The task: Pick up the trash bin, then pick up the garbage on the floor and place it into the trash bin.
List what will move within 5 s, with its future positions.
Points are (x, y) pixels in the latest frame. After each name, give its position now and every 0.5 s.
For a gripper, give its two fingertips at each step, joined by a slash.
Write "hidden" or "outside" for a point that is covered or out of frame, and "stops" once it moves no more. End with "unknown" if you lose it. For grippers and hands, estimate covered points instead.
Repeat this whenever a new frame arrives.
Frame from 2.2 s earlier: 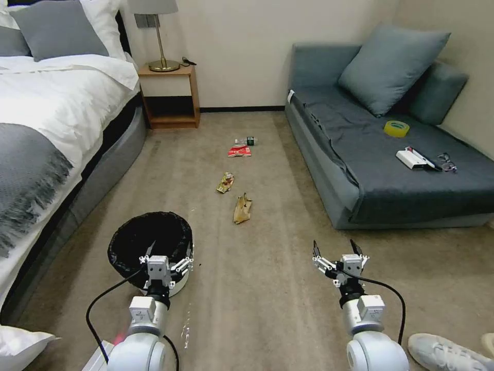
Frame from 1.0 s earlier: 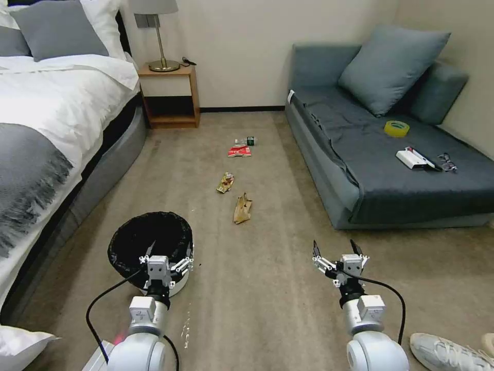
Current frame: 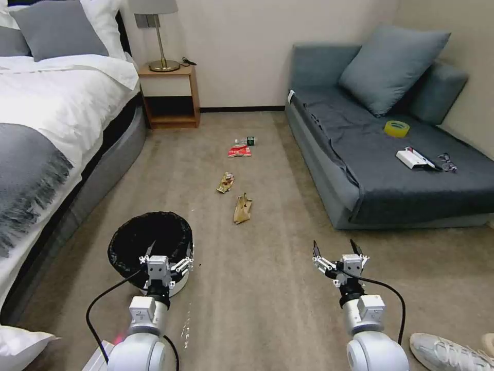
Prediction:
white trash bin with black liner: (151, 255) (151, 255) (151, 255) (151, 255) (151, 255) (151, 255) (153, 250) (154, 244) (147, 250) (145, 251) (142, 251)
brown paper bag: (242, 209) (242, 209) (242, 209) (242, 209) (242, 209) (242, 209) (242, 209) (242, 209) (242, 209) (242, 213) (242, 232)
yellow snack wrapper: (225, 182) (225, 182) (225, 182) (225, 182) (225, 182) (225, 182) (225, 182) (225, 182) (225, 182) (225, 185) (224, 199)
flattened red paper cup: (240, 151) (240, 151) (240, 151) (240, 151) (240, 151) (240, 151) (240, 151) (240, 151) (240, 151) (240, 153) (240, 163)
robot's left gripper: (155, 245)/(190, 246) (137, 236)/(175, 234) (87, 248)/(127, 236) (93, 260)/(126, 244) (106, 273)/(133, 256) (116, 269)/(128, 260) (125, 265)/(125, 265) (116, 250)/(117, 250) (103, 260)/(104, 259) stops
robot's right gripper: (351, 243)/(316, 244) (383, 217)/(340, 215) (394, 209)/(350, 205) (390, 206)/(346, 203) (393, 204)/(349, 201) (392, 205)/(348, 201) (392, 204)/(349, 200) (388, 203)/(346, 198) (372, 198)/(331, 196) (360, 199)/(320, 199) (361, 199)/(320, 199)

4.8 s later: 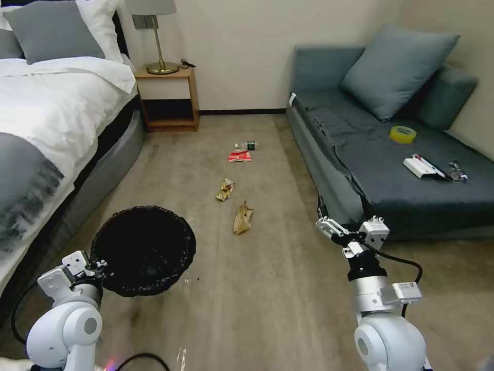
white trash bin with black liner: (144, 251) (140, 250) (140, 246) (140, 242) stops
brown paper bag: (242, 219) (242, 251) (241, 276) (241, 300) (241, 320) (241, 320) (241, 320) (241, 320) (241, 320) (245, 318) (250, 309)
yellow snack wrapper: (225, 189) (223, 213) (221, 231) (219, 248) (218, 262) stops
flattened red paper cup: (240, 156) (239, 172) (238, 184) (238, 196) (237, 205) stops
robot's left gripper: (101, 260)/(102, 260) (99, 260)/(100, 259) (95, 260)/(96, 260) (93, 259)/(94, 258) (95, 249)/(96, 248) stops
robot's right gripper: (361, 199)/(321, 199) (361, 199)/(320, 199) (359, 199)/(318, 200) (341, 196)/(303, 197) (282, 248)/(253, 245) (270, 297)/(242, 302) (255, 307)/(228, 317) (247, 314)/(220, 325) (254, 317)/(236, 325) (249, 318)/(244, 320) (253, 314)/(253, 314)

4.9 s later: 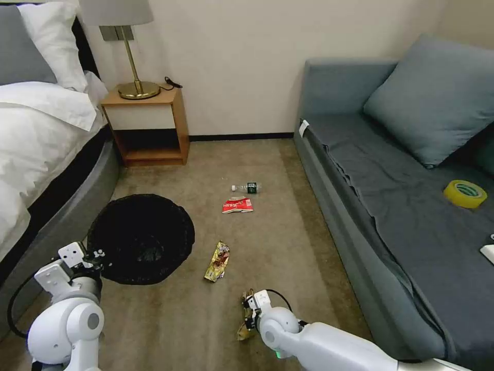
white trash bin with black liner: (141, 240) (147, 245) (155, 251) (159, 255) (163, 255) (161, 254) (154, 253) (150, 253) stops
brown paper bag: (248, 315) (260, 288) (238, 236) (177, 237) hidden (170, 271) (164, 270) (161, 269) stops
yellow snack wrapper: (218, 262) (218, 262) (218, 262) hidden (218, 262) (218, 262) (218, 262) (216, 275) (215, 291) (213, 311) (213, 311)
flattened red paper cup: (237, 205) (237, 205) (237, 205) (237, 205) (237, 205) (237, 205) (237, 205) (237, 213) (237, 223) (237, 235) (237, 235)
robot's left gripper: (98, 249)/(99, 248) (106, 253)/(107, 252) (114, 259)/(115, 259) (121, 262)/(121, 262) (125, 262)/(126, 262) (121, 261)/(121, 261) (111, 260)/(112, 260) (106, 261)/(107, 261) stops
robot's right gripper: (252, 317)/(252, 317) (260, 288)/(260, 288) (251, 241)/(251, 241) (171, 232)/(171, 232) (168, 256)/(160, 258) (219, 202)/(193, 208) (326, 183)/(287, 188) (331, 210)/(290, 214) (327, 209)/(287, 214) (296, 208)/(262, 213) (252, 245)/(224, 250)

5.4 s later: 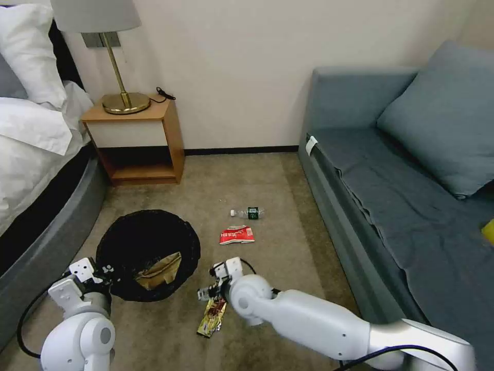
white trash bin with black liner: (148, 255) (149, 257) (150, 258) (151, 258) (152, 257) (153, 257) (154, 258) (160, 260) (165, 261) stops
brown paper bag: (159, 272) (159, 273) (160, 274) (161, 274) (163, 273) (163, 273) (163, 274) (168, 277) (172, 278) stops
yellow snack wrapper: (213, 311) (213, 311) (213, 311) (212, 309) (212, 305) (213, 298) (233, 262) (207, 224) (177, 228) (169, 253) (162, 268)
robot's left gripper: (106, 264)/(107, 264) (106, 266)/(107, 265) (107, 267)/(108, 266) (108, 267)/(109, 266) (110, 266)/(111, 265) (111, 265)/(112, 265) (111, 265)/(112, 265) (120, 268)/(121, 268) (126, 268)/(127, 267) (128, 266)/(129, 265) (124, 266)/(125, 266)
robot's right gripper: (227, 281)/(200, 290) (223, 302)/(197, 315) (226, 302)/(202, 317) (229, 303)/(206, 318) (227, 305)/(211, 316) (222, 307)/(219, 309) (231, 280)/(231, 280) (218, 223)/(218, 223) (163, 252)/(163, 252) (173, 252)/(159, 257) (253, 176)/(222, 187)

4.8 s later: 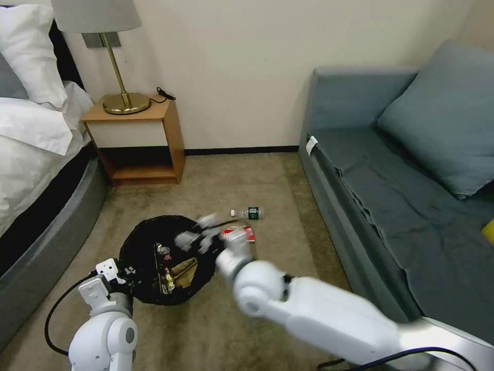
white trash bin with black liner: (168, 260) (163, 259) (161, 259) (159, 258) (158, 257) stops
brown paper bag: (175, 276) (171, 274) (169, 274) (168, 273) (168, 271) stops
yellow snack wrapper: (164, 268) (160, 267) (157, 267) (156, 266) (156, 265) (157, 265) (155, 261) stops
flattened red paper cup: (237, 235) (237, 235) (237, 235) (237, 243) (237, 269) (236, 287) stops
robot's left gripper: (127, 266)/(128, 266) (122, 266)/(122, 265) (119, 266)/(120, 265) (117, 265)/(118, 265) (117, 265)/(117, 264) (118, 264)/(119, 264) (115, 260)/(116, 260) (113, 261)/(114, 261) stops
robot's right gripper: (197, 221)/(173, 230) (310, 162)/(273, 168) (341, 194)/(302, 193) (331, 201)/(293, 201) (328, 201)/(290, 202) (309, 192)/(274, 198) (245, 209)/(225, 232) (231, 256)/(228, 281) (227, 265)/(226, 292) (239, 265)/(237, 290) (243, 269)/(241, 289)

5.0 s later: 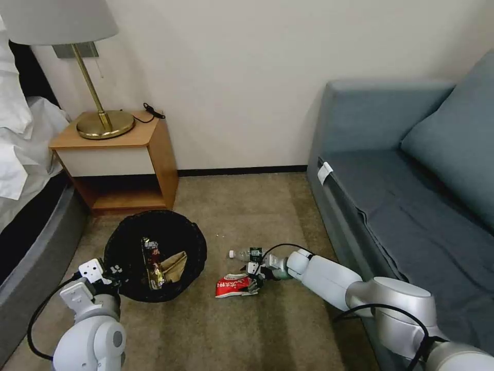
white trash bin with black liner: (155, 256) (156, 256) (158, 257) (161, 259) (165, 260) (167, 258) (167, 258) (166, 258) (164, 257) stops
brown paper bag: (166, 269) (167, 270) (168, 270) (170, 273) (173, 274) (175, 273) (175, 273) (175, 273) (173, 271) stops
yellow snack wrapper: (153, 264) (153, 264) (155, 264) (159, 266) (162, 267) (164, 267) (164, 268) (163, 268) (161, 267) stops
flattened red paper cup: (236, 287) (236, 287) (233, 282) (229, 248) (211, 208) (156, 239) (163, 258) (167, 272) (165, 270) stops
robot's left gripper: (113, 264)/(114, 263) (114, 264)/(115, 263) (116, 264)/(117, 263) (120, 266)/(121, 265) (123, 267)/(124, 266) (127, 264)/(128, 264) (128, 264)/(129, 263) (124, 264)/(125, 264) (123, 263)/(124, 262) (119, 262)/(119, 262) (118, 262)/(119, 262)
robot's right gripper: (243, 269)/(241, 289) (244, 276)/(243, 284) (242, 282)/(242, 282) (247, 246)/(247, 246) (232, 198)/(232, 198) (170, 242)/(170, 242) (184, 241)/(176, 251) (226, 174)/(201, 191) (354, 169)/(313, 172) (335, 208)/(297, 208) (327, 209)/(290, 210)

